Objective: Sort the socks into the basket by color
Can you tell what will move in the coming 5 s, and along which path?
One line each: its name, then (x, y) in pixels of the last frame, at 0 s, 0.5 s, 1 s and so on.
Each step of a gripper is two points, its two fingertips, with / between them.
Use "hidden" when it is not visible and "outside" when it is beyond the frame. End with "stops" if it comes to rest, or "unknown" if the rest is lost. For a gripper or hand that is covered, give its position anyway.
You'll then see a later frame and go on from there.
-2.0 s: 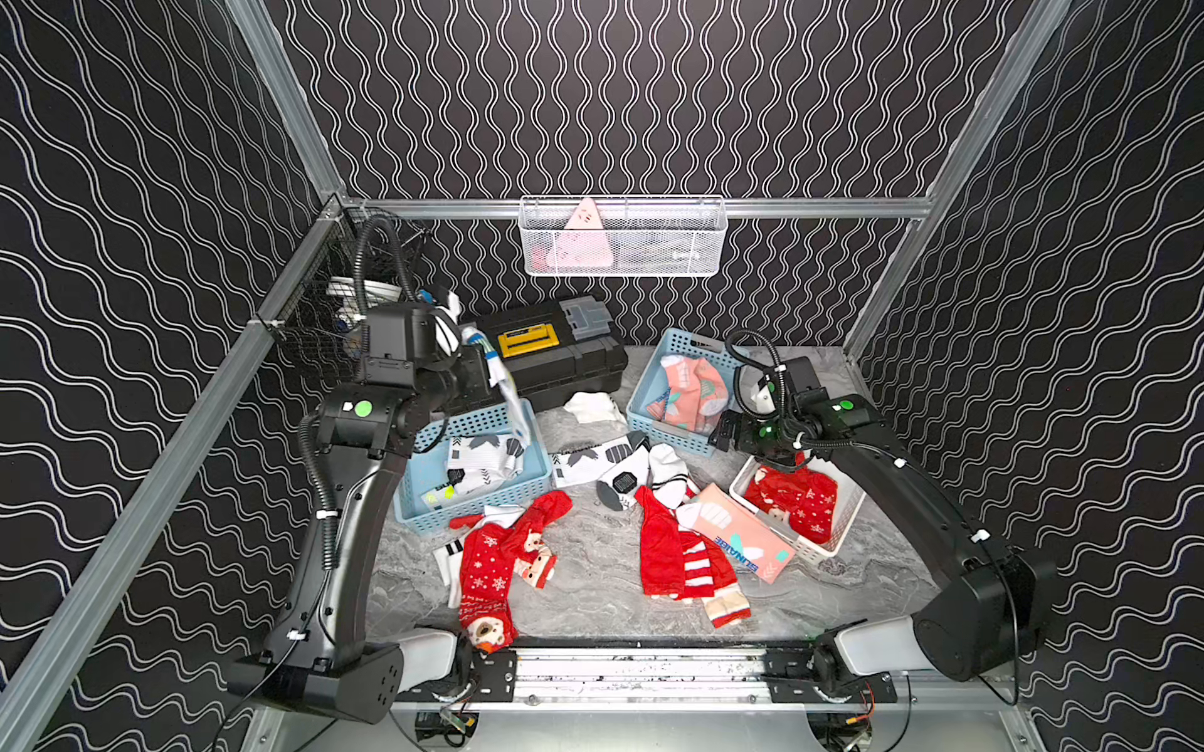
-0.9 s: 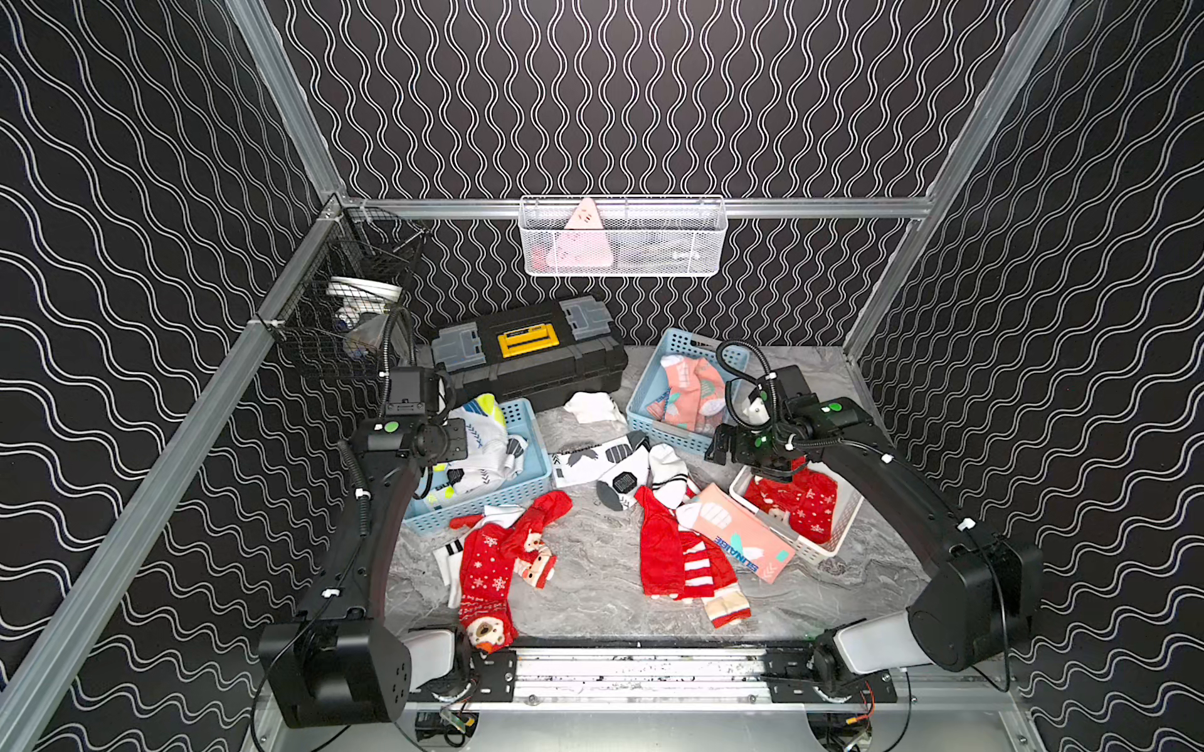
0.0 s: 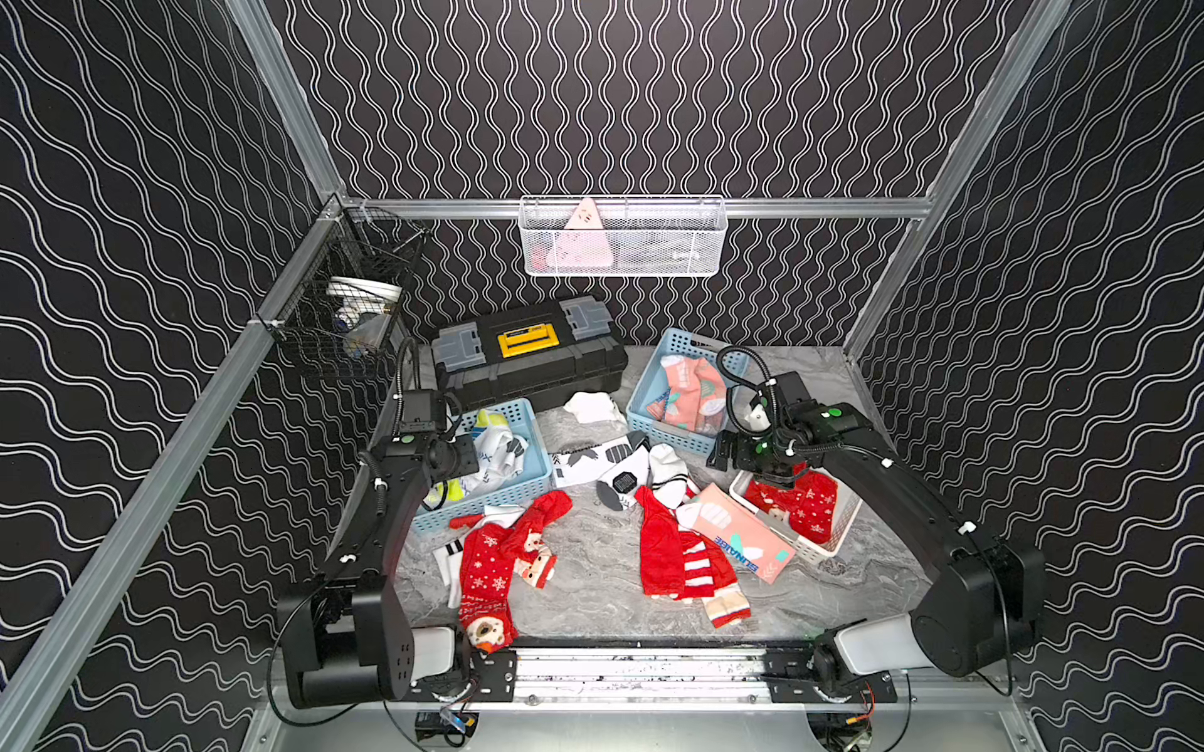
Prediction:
plain red sock: (660, 549) (660, 549) (660, 549) (660, 549) (660, 550) (660, 553) (649, 541) (645, 518) (681, 452) (771, 435) (782, 463)
robot's left gripper: (448, 464)/(472, 458) (466, 451)/(490, 445) (485, 471)/(508, 465) (479, 437)/(506, 430) (500, 444)/(528, 438) (498, 450)/(527, 444) (498, 450)/(526, 444) (497, 447)/(525, 442) (512, 444)/(541, 441) (546, 444)/(575, 444) (571, 448)/(600, 451)
robot's right gripper: (708, 464)/(753, 478) (707, 464)/(752, 478) (678, 474)/(721, 477) (644, 537)/(668, 530) (643, 570)/(666, 558) (655, 573)/(658, 572) (638, 554)/(640, 553) (639, 524)/(640, 523) (691, 450)/(693, 450) (775, 417)/(777, 417) (790, 448)/(792, 448)

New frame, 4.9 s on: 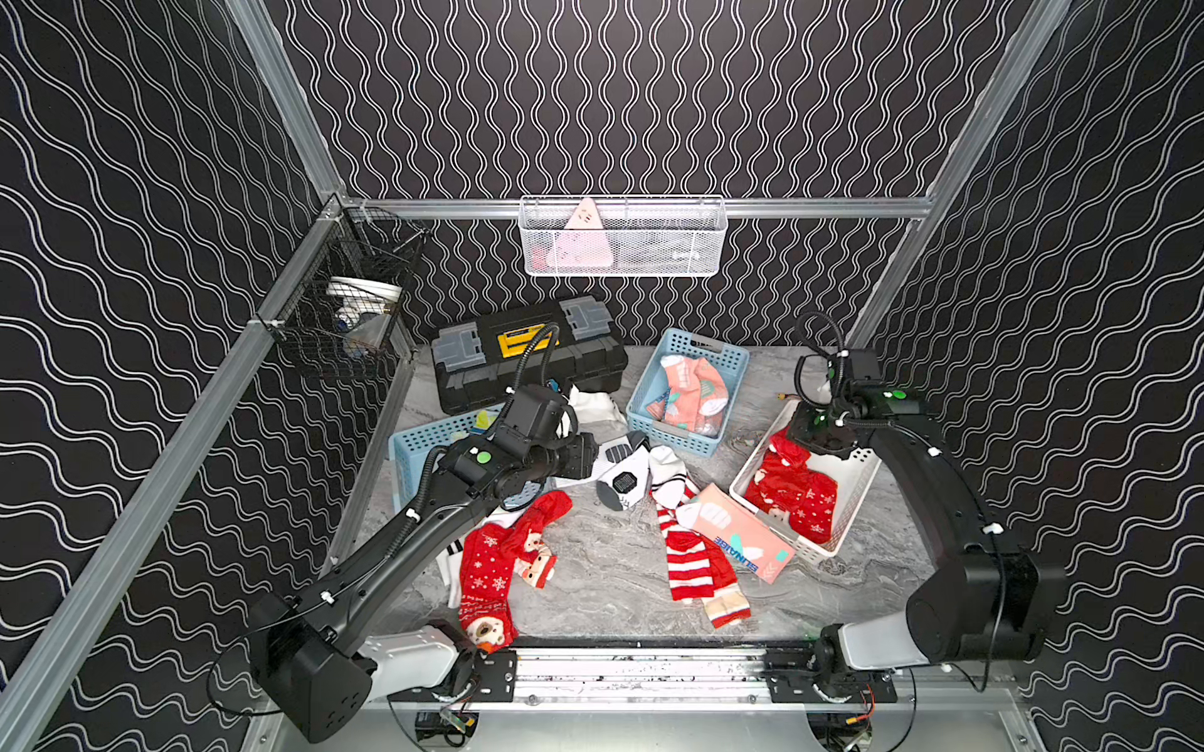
white sock with gray patches: (606, 468) (606, 468) (606, 468) (606, 468) (606, 468) (606, 469) (606, 470) (603, 463) (599, 453) (524, 430) (452, 472)
robot's left gripper: (570, 447)/(598, 450) (574, 453)/(602, 457) (568, 466)/(598, 470) (575, 479)/(606, 484) (599, 454)/(632, 463) (591, 458)/(624, 470) (598, 462)/(612, 467) (603, 463)/(607, 464) (598, 445)/(602, 447) (517, 406)/(521, 406) (431, 455)/(436, 454)
robot's right gripper: (793, 438)/(795, 439) (778, 487)/(780, 488) (769, 451)/(800, 471) (747, 434)/(791, 455) (733, 436)/(778, 456) (734, 440)/(779, 460) (734, 443)/(778, 462) (733, 442)/(777, 462) (731, 440)/(775, 460) stops

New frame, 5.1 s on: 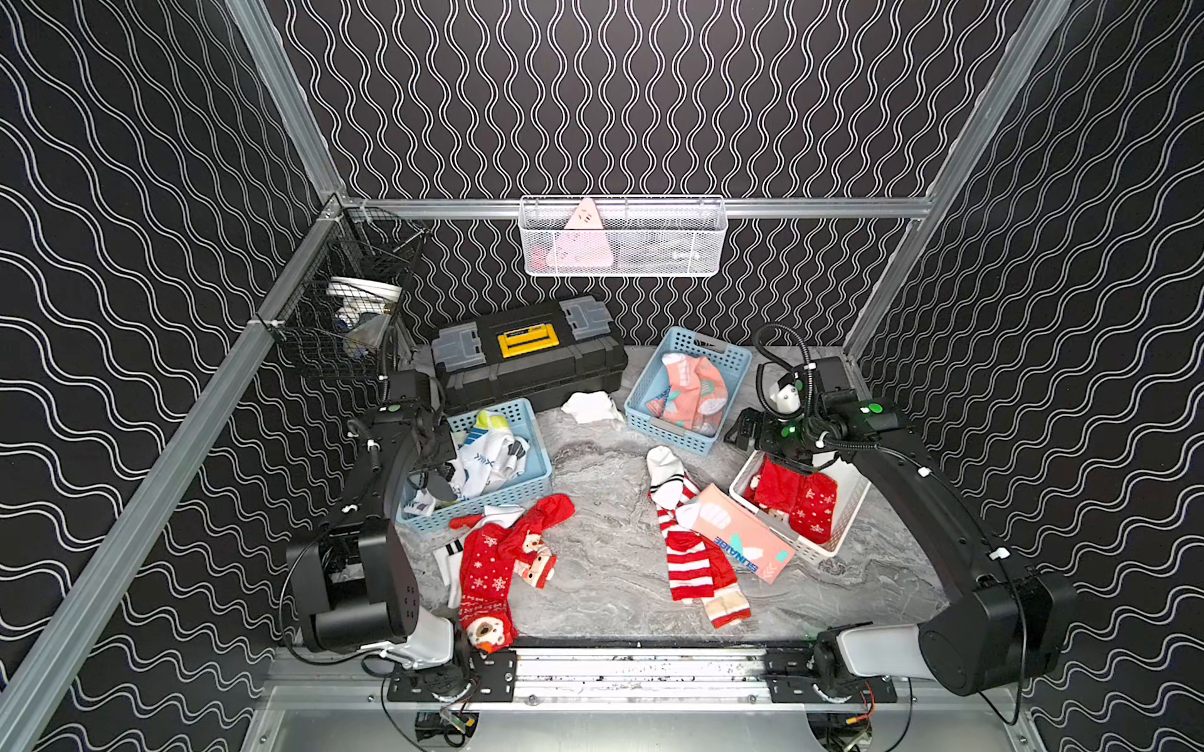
red and white striped sock: (689, 558) (689, 558) (689, 558) (689, 558) (689, 558) (689, 558) (689, 559) (688, 561) (675, 546) (662, 519) (646, 474)
long red sock with beige cuff: (702, 555) (702, 555) (702, 555) (702, 555) (702, 555) (702, 555) (702, 555) (697, 555) (676, 555) (667, 555) (666, 555)
robot's left gripper: (429, 461)/(433, 460) (435, 475)/(440, 473) (431, 470)/(456, 461) (429, 431)/(460, 420) (490, 424)/(520, 418) (502, 430)/(532, 425) stops
robot's right gripper: (725, 439)/(768, 457) (721, 445)/(764, 463) (716, 443)/(759, 459) (701, 448)/(744, 461) (661, 479)/(687, 479) (670, 526)/(680, 524) (666, 577)/(693, 569) (681, 585)/(694, 580) (667, 555)/(669, 554) (663, 543)/(665, 542) (661, 478)/(663, 478)

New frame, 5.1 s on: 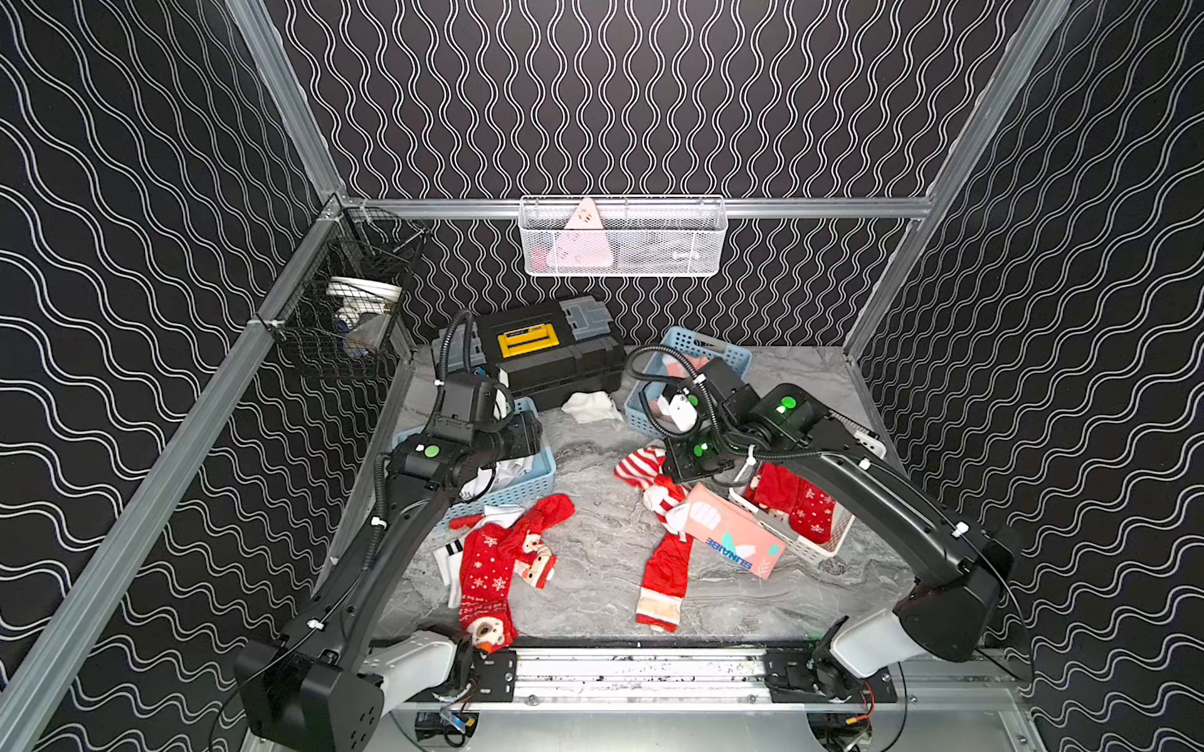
red and white striped sock: (643, 468) (714, 423) (797, 429) (806, 475) stops
red sock with cream pattern: (536, 521) (536, 521) (536, 521) (536, 521) (536, 521) (536, 521) (536, 521) (536, 521) (538, 521) (551, 517) (570, 498)
robot's left gripper: (511, 433)/(541, 428) (522, 431)/(552, 427) (531, 431)/(561, 428) (535, 428)/(566, 426) (534, 433)/(564, 431) (531, 442)/(562, 440) (530, 475)/(562, 474) (525, 516)/(559, 515) (521, 526)/(552, 527) (538, 522)/(539, 522) (555, 498)/(557, 498)
robot's right gripper: (664, 471)/(666, 470) (735, 416)/(737, 416) (807, 421)/(809, 421) (802, 469)/(804, 470) (795, 484)/(805, 491) (786, 446)/(828, 477) (760, 426)/(803, 452) (729, 431)/(773, 452) (724, 432)/(767, 453) (723, 431)/(764, 450) (711, 434)/(751, 452)

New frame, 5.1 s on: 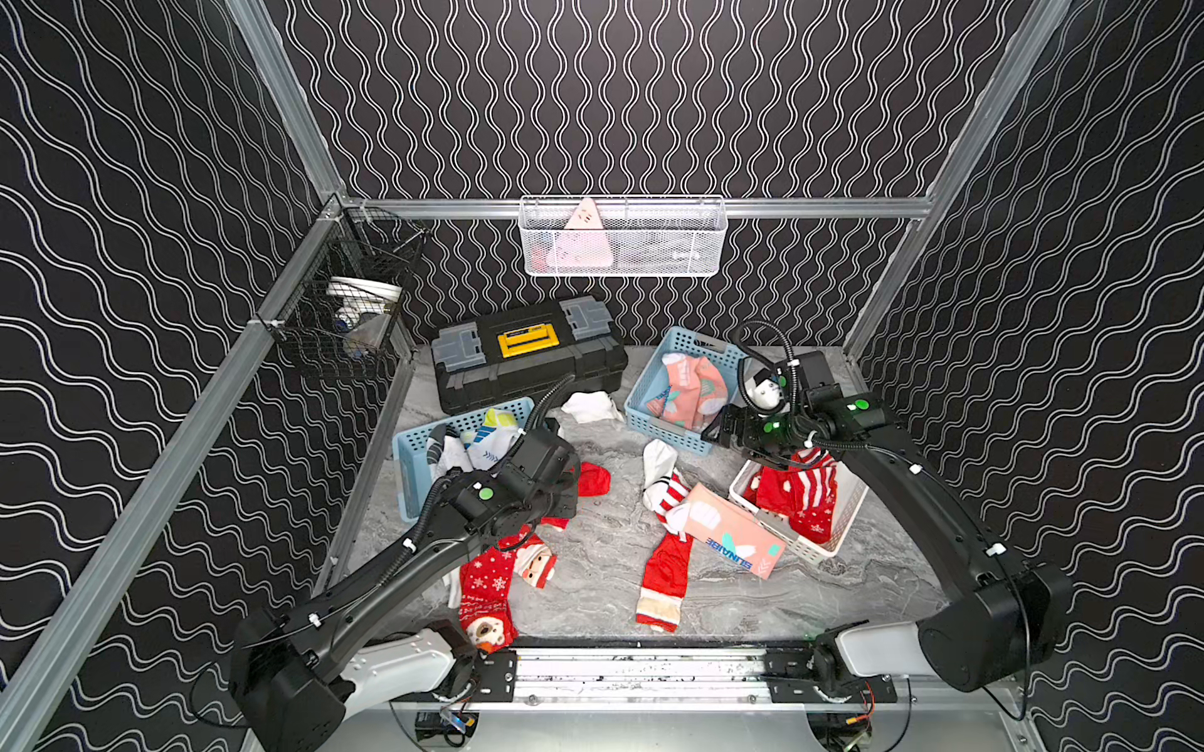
red sock with cream pattern: (576, 493) (623, 464) (635, 464) (644, 464) (650, 455) (711, 431) (764, 452) (799, 494) stops
robot's left gripper: (564, 488)/(565, 488) (607, 463)/(608, 463) (633, 457)/(635, 458) (651, 457)/(652, 458) (652, 456)/(656, 457) (621, 453)/(653, 463) (583, 467)/(617, 472) (567, 477)/(600, 479) (561, 487)/(595, 488) (547, 505)/(584, 504) (529, 542)/(565, 537)
robot's right gripper: (702, 437)/(741, 453) (653, 447)/(684, 457) (631, 448)/(654, 455) (628, 444)/(645, 450) (638, 446)/(639, 446) (707, 409)/(708, 410) (790, 424)/(791, 425) (792, 494)/(793, 495) (783, 472)/(805, 490) (778, 435)/(819, 466) (732, 431)/(776, 451)

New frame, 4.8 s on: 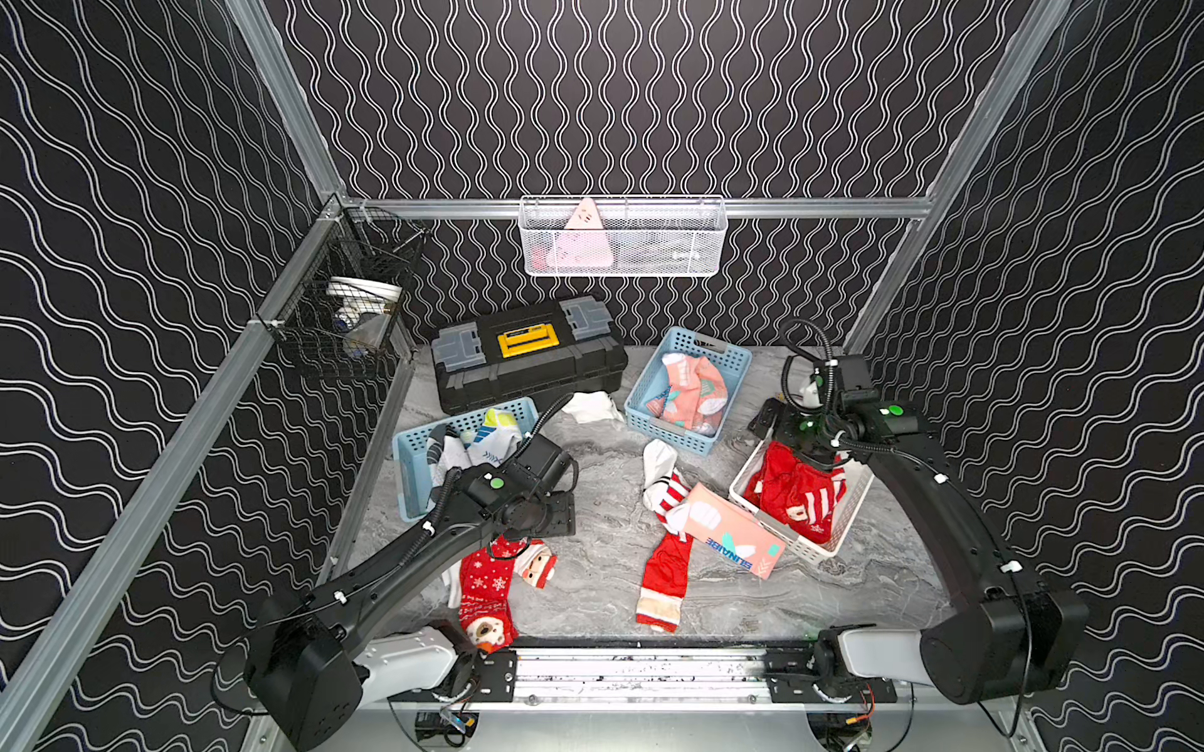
small red Santa sock: (529, 556) (529, 556) (529, 556) (548, 545) (583, 513) (615, 471) (647, 434) (662, 427) (669, 425) (675, 417) (679, 412)
red snowflake sock: (487, 587) (487, 587) (487, 587) (497, 588) (513, 588) stops
white sock with black stripes: (467, 549) (467, 549) (467, 549) (485, 547) (516, 531) (531, 519) stops
robot's left gripper: (535, 525)/(571, 521) (525, 556)/(560, 550) (528, 563)/(559, 559) (551, 550)/(554, 550) (596, 505)/(599, 505) (626, 461)/(629, 462) (653, 441)/(655, 442) (672, 428)/(674, 429) (681, 423)/(684, 423) (678, 423)/(681, 424) (653, 435)/(676, 443)
robot's right gripper: (750, 427)/(794, 451) (727, 432)/(771, 452) (722, 436)/(765, 456) (720, 434)/(762, 452) (716, 434)/(758, 452) (705, 432)/(743, 450) (679, 412)/(702, 433) (671, 395)/(675, 421) (671, 397)/(669, 403) (672, 396)/(672, 397) (693, 382)/(693, 384)

